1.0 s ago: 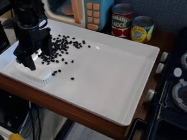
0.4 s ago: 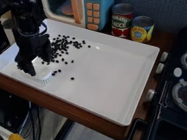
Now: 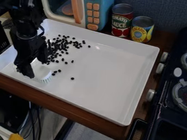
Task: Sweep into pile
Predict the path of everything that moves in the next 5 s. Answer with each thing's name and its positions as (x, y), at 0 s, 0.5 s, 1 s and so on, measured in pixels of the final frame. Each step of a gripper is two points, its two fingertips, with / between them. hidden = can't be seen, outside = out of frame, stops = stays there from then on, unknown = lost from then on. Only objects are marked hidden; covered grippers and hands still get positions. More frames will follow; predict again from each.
white scrub brush: (33, 71) (33, 71) (32, 71) (34, 69) (38, 63) (42, 56) (47, 50) (53, 43) (60, 39) (57, 28) (58, 50)
black beans: (58, 49) (58, 49) (58, 49) (58, 48) (60, 46) (61, 45) (63, 42) (64, 41) (66, 40) stops
white rectangular tray: (83, 68) (83, 68) (83, 68) (83, 68) (83, 66) (82, 65) stops
black robot gripper: (32, 78)/(45, 63) (31, 80)/(43, 65) (31, 80)/(41, 66) (32, 77)/(42, 64) (37, 69)/(46, 57) (41, 62)/(50, 51) (46, 55)/(54, 45) (52, 49)/(60, 39) (59, 45)/(67, 35) (56, 34)/(64, 22) (58, 57)/(65, 43)

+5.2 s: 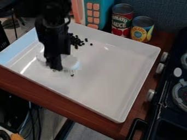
white scrub brush: (58, 62) (56, 66) (57, 63) (63, 53) (69, 43) (69, 34) (67, 30) (75, 45) (88, 65) (98, 73) (109, 76)
black beans: (66, 41) (66, 41) (66, 40) (66, 39) (66, 37) stops
black robot gripper: (59, 70)/(67, 55) (57, 76)/(63, 62) (57, 72)/(63, 60) (63, 61)/(67, 49) (70, 49)/(72, 39) (70, 39)/(72, 29) (67, 37)/(71, 25) (75, 55)/(83, 40) (85, 74)/(98, 61) (92, 78)/(108, 70) (100, 76)/(120, 75)

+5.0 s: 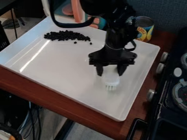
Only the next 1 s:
white scrub brush: (109, 76) (119, 79) (120, 81)
black robot gripper: (100, 76)/(120, 75) (108, 77)/(129, 79) (106, 75)/(130, 78)

